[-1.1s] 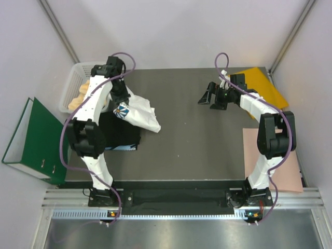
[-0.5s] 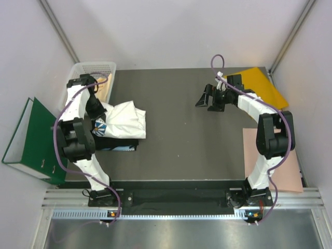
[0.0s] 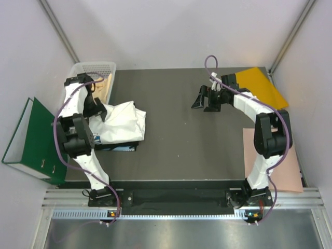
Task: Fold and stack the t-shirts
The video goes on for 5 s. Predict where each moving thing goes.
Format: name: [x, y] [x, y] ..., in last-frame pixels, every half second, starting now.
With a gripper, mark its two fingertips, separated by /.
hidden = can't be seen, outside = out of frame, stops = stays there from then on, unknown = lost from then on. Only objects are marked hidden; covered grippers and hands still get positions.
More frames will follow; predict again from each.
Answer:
robot's left gripper: [86, 129]/[103, 121] [93, 127]/[93, 127] [123, 114]/[123, 114] [129, 99]/[146, 95] [127, 103]/[143, 106] [127, 108]/[129, 109] [129, 105]/[129, 105] [130, 112]/[145, 117] [130, 108]/[147, 111] [147, 107]/[148, 108] [114, 117]/[114, 117]
robot's right gripper: [191, 108]/[203, 111] [176, 113]/[187, 114] [177, 113]/[189, 114] [179, 116]/[192, 117] [181, 117]/[193, 119] [181, 117]/[193, 119] [181, 118]/[193, 119] [182, 117]/[194, 118] [203, 104]/[217, 106] [206, 113]/[220, 116] [204, 109]/[218, 113]

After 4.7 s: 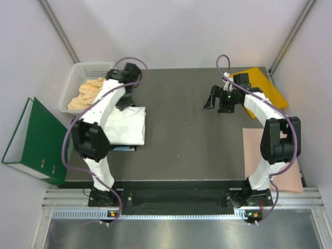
white t-shirt with blue print: [119, 125] [119, 129] [117, 126] [117, 126] [117, 126] [116, 132] [115, 139] [114, 144] [113, 144] [107, 145] [92, 146]
folded black t-shirt with blue print: [115, 131] [115, 131] [114, 131] [114, 131] [114, 131] [113, 136] [110, 143] [109, 146] [109, 146] [103, 147] [90, 147]
robot's left gripper: [121, 110]/[121, 110] [120, 136]/[120, 136] [111, 131]/[111, 131] [129, 99]/[129, 99] [136, 97]/[136, 97] [125, 114]/[125, 114] [122, 127]/[122, 127] [147, 106]/[147, 106] [148, 139]/[148, 139] [135, 154]/[135, 154] [114, 153]/[114, 153]
robot's right gripper: [205, 108]/[218, 111] [205, 109]/[218, 112] [204, 109]/[218, 113] [204, 109]/[218, 113] [205, 115]/[218, 118] [205, 114]/[219, 118] [205, 114]/[218, 118] [205, 118]/[218, 121] stops

